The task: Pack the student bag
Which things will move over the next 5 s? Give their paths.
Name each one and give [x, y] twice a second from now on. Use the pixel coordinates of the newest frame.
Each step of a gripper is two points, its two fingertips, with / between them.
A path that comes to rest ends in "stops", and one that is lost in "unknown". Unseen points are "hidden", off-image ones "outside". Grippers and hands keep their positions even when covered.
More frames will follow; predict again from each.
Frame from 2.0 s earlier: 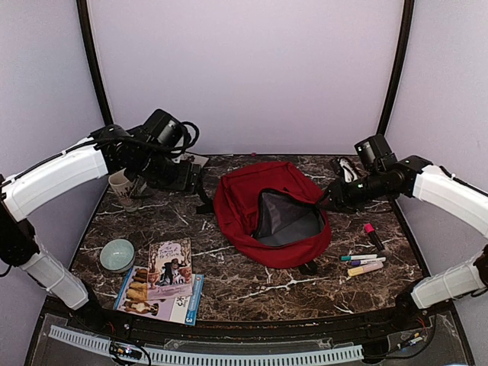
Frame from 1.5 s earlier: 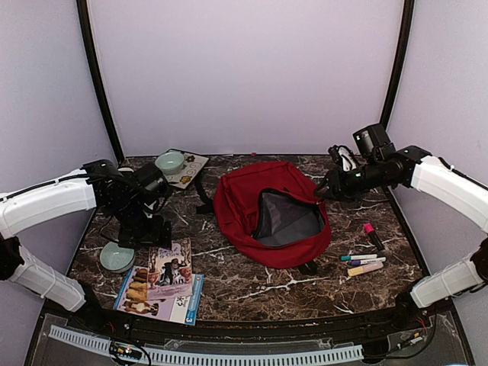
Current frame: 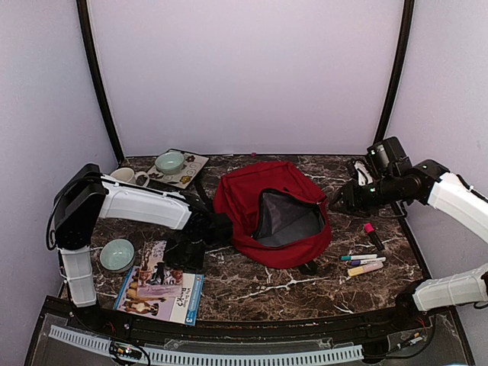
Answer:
pink and yellow paperback book: [162, 269] [176, 263] [190, 256] [212, 237] [243, 203] [263, 210] [270, 213] [271, 213] [288, 205] [314, 187] [329, 190]
robot's left gripper: [172, 268]/[182, 270] [177, 265]/[178, 265] [202, 236]/[203, 236] [217, 219]/[218, 220] [250, 188]/[251, 189] [261, 202]/[262, 203] [262, 208]/[262, 209] [263, 206]/[263, 206] [257, 185]/[276, 210] [242, 175]/[268, 193] [250, 189]/[269, 195]
robot's right gripper: [329, 207]/[339, 210] [330, 207]/[339, 210] [328, 204]/[337, 207] [311, 195]/[322, 200] [300, 178]/[312, 177] [311, 208]/[315, 184] [305, 215]/[304, 186] [306, 208]/[306, 207] [318, 207]/[318, 206] [341, 194]/[342, 193] [352, 200]/[353, 199]

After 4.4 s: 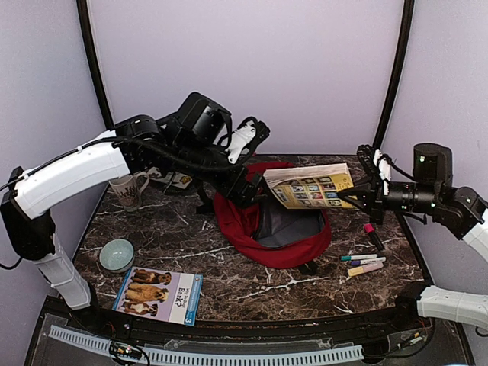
pink and yellow paperback book: [311, 187] [330, 188] [323, 202] [311, 215] [306, 219] [294, 215] [284, 213] [277, 215] [277, 216] [279, 220] [281, 223]
robot's left gripper: [243, 174]/[269, 194] [249, 184]/[270, 191] [256, 197]/[270, 201] [264, 204]/[265, 204] [270, 196]/[271, 196] [279, 180]/[280, 181] [280, 180]/[281, 180] [280, 180]/[281, 180] [280, 180]/[280, 180] [276, 185]/[277, 185] [261, 198]/[266, 198]
robot's right gripper: [339, 193]/[339, 192] [353, 197]/[354, 196] [346, 208]/[346, 208] [336, 220]/[337, 219] [333, 223]/[333, 222] [321, 223]/[322, 222] [308, 208]/[308, 207] [294, 213]/[299, 203] [291, 234]/[302, 199] [303, 220]/[319, 186] [315, 216]/[337, 189]

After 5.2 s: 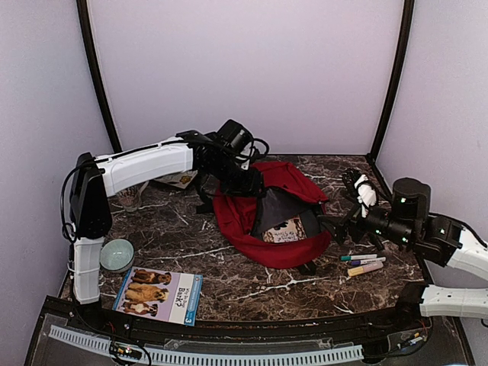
dog picture book: [159, 295] [159, 295] [159, 295] [159, 295] [159, 295] [159, 296] [158, 297] [156, 296] [159, 289] [180, 258] [197, 237]
robot's left gripper: [249, 195]/[265, 195] [218, 180]/[244, 183] [155, 208]/[185, 211] [136, 259]/[152, 258] [133, 298]/[142, 297] [136, 313]/[144, 312] [139, 319]/[147, 318] [141, 319]/[148, 318] [142, 314]/[154, 312] [153, 284]/[170, 280] [157, 231]/[175, 231]
robot's right gripper: [318, 218]/[340, 193] [310, 208]/[334, 189] [276, 180]/[300, 174] [222, 230]/[243, 224] [176, 261]/[199, 257] [174, 269]/[197, 268] [177, 280]/[194, 281] [175, 293]/[182, 294] [181, 290]/[181, 290] [198, 259]/[198, 259] [217, 237]/[217, 237]

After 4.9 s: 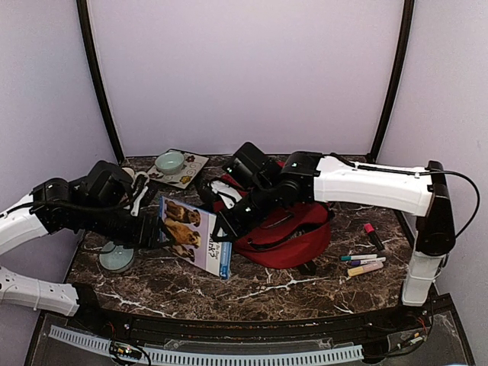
dog picture book: [195, 236] [210, 238] [224, 240] [239, 242] [243, 235] [236, 232] [232, 223] [239, 212] [252, 204] [271, 200] [303, 185]
robot's left gripper: [156, 242]/[174, 241] [160, 176]/[178, 185] [158, 147]/[164, 179] [203, 172]/[203, 207] [227, 202]/[225, 227] [223, 212]/[223, 214] [214, 199]/[214, 202] [220, 188]/[220, 190] [231, 184]/[231, 186] [242, 179]/[242, 181] [250, 146]/[262, 181]
robot's right gripper: [214, 239]/[214, 239] [241, 229]/[242, 228] [249, 235]/[250, 234] [275, 241]/[275, 240] [274, 237]/[274, 236] [270, 233]/[271, 232] [263, 231]/[274, 202] [280, 219]/[292, 189] [298, 213]/[306, 189] [307, 203]/[307, 202] [330, 192]/[331, 192]

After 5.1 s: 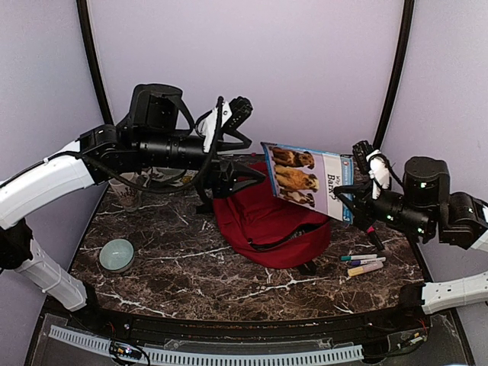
dog picture book: [310, 181] [352, 162] [370, 179] [369, 193] [359, 199] [342, 184] [331, 185] [322, 215] [315, 231] [312, 218] [306, 211]
robot's left gripper: [251, 144]/[264, 179] [280, 178]/[295, 200] [284, 209]/[298, 221] [287, 222]/[299, 231] [295, 225]/[296, 226] [292, 203]/[293, 203] [281, 185]/[282, 185] [279, 175]/[280, 175] [288, 178]/[289, 178] [291, 183]/[292, 183] [289, 185]/[290, 185]
robot's right gripper: [336, 188]/[336, 188] [366, 169]/[367, 169] [383, 186]/[383, 187] [381, 199]/[382, 199] [371, 205]/[372, 206] [352, 190]/[353, 190] [348, 189]/[349, 189] [339, 225]/[339, 225] [341, 228]/[341, 229] [332, 220]/[332, 221] [323, 209]/[323, 210]

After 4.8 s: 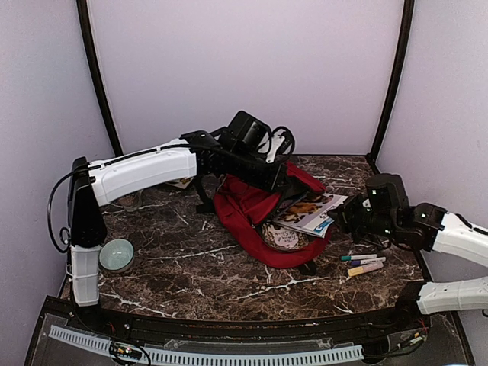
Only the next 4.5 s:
red backpack: [271, 213] [273, 211] [274, 209] [274, 209] [275, 212] [275, 214] [276, 215] [264, 215] [251, 217] [251, 220]
pink and yellow paperback book: [283, 228] [286, 226] [289, 224] [291, 224] [291, 227] [292, 230] [292, 231] [291, 231] hidden [240, 236]
dog picture book: [308, 213] [300, 207] [293, 200] [283, 198] [277, 199] [287, 219] [287, 222] [269, 224] [248, 226] [244, 227]
robot's left gripper: [289, 186]/[290, 186] [292, 178]/[293, 178] [293, 175]/[294, 175] [291, 173]/[292, 173] [288, 176]/[289, 176] [284, 181]/[285, 181] [275, 192]/[275, 192] [244, 174]/[245, 175] [232, 174]/[233, 174] [214, 201]/[222, 206]
robot's right gripper: [329, 212]/[330, 213] [315, 203]/[315, 203] [304, 200]/[305, 201] [291, 190]/[294, 194] [296, 181]/[302, 189] [310, 184]/[317, 194] [343, 188]/[350, 200] [346, 200]/[353, 211] [336, 209]/[344, 220] [326, 216]/[337, 226]

